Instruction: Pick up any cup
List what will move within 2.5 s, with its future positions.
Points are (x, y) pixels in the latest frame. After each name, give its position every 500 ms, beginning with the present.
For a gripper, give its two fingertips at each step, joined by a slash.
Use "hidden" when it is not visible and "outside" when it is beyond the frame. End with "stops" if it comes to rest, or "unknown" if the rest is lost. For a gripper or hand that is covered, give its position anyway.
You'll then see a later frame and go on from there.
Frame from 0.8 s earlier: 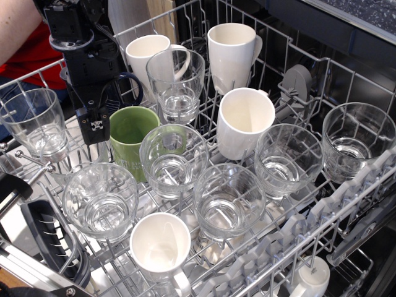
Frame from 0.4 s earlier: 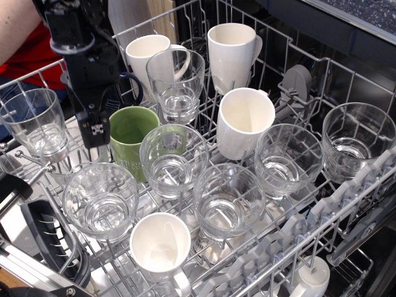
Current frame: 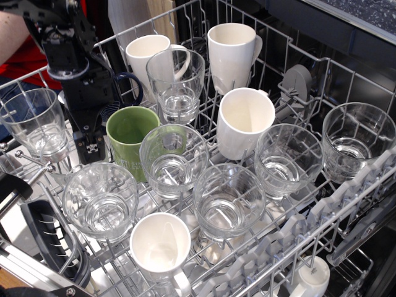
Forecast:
clear drinking glass: (101, 202) (101, 202) (101, 202) (102, 202) (101, 197) (100, 178)
black robot gripper: (93, 161)/(88, 147) (100, 177)/(95, 162) (108, 187)/(101, 172) (112, 187)/(107, 177) (103, 180)/(100, 172) (98, 157)/(96, 150)

